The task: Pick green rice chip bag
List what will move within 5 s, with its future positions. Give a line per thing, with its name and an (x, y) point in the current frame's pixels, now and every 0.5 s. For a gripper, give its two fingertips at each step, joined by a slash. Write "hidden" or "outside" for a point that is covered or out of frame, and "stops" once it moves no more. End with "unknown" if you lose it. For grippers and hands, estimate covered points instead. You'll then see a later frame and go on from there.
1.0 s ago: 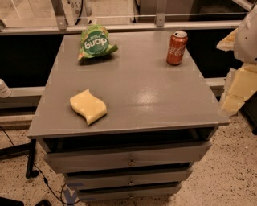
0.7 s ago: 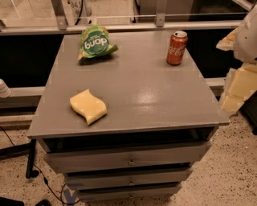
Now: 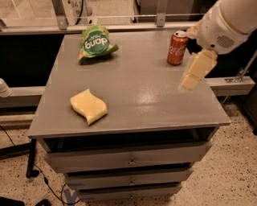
green rice chip bag: (96, 43) (96, 43) (96, 43) (96, 43) (96, 43) (96, 43) (96, 43) (96, 42) (96, 41) (96, 39) (96, 37)
robot gripper: (183, 89)/(183, 35) (151, 76)/(159, 31) (124, 66)/(139, 31) (121, 66)/(137, 32) (114, 67)/(130, 35) (104, 63)/(119, 36) (96, 58)/(108, 34) (93, 57)/(106, 35) (90, 57)/(103, 35) (92, 49)/(101, 34) (94, 41)/(100, 32)

